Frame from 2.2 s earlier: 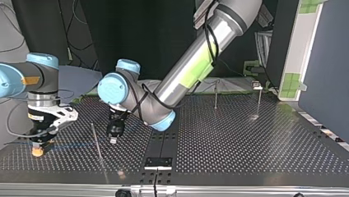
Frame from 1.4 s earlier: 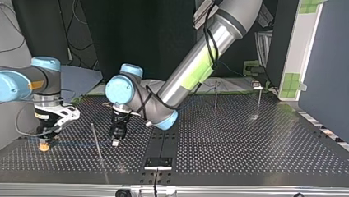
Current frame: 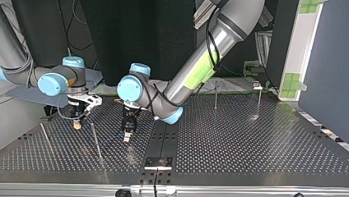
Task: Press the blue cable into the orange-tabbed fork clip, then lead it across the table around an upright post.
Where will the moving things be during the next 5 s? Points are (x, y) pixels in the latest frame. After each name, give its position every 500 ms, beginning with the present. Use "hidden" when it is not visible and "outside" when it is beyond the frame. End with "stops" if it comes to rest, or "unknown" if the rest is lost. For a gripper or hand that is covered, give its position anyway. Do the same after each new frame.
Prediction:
robot's left gripper: (126, 137) (127, 137) (128, 137) (130, 138) (131, 138) (131, 138) (132, 138) (135, 136) (136, 134) (138, 141) (142, 131)
robot's right gripper: (81, 123) (86, 112) (92, 99) (92, 92) (90, 85) (94, 78) (94, 80) stops

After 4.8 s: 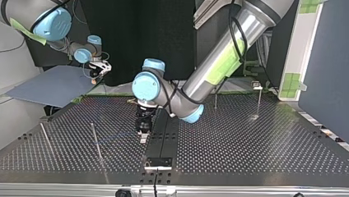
robot's left gripper: (141, 138) (142, 124) (131, 117) (119, 119) (103, 118) (95, 116) (104, 115) (108, 116) (109, 116) (121, 116) (128, 119)

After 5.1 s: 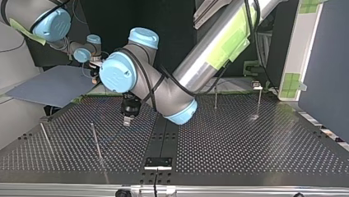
robot's left gripper: (129, 119) (129, 119) (131, 120) (138, 130) (134, 129) (136, 122) (141, 108) (146, 98) (153, 89) (159, 80) (164, 72)

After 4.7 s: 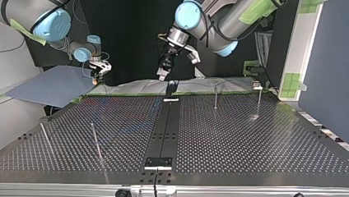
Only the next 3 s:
robot's left gripper: (161, 77) (166, 69) (175, 61) (188, 55) (193, 53) stops

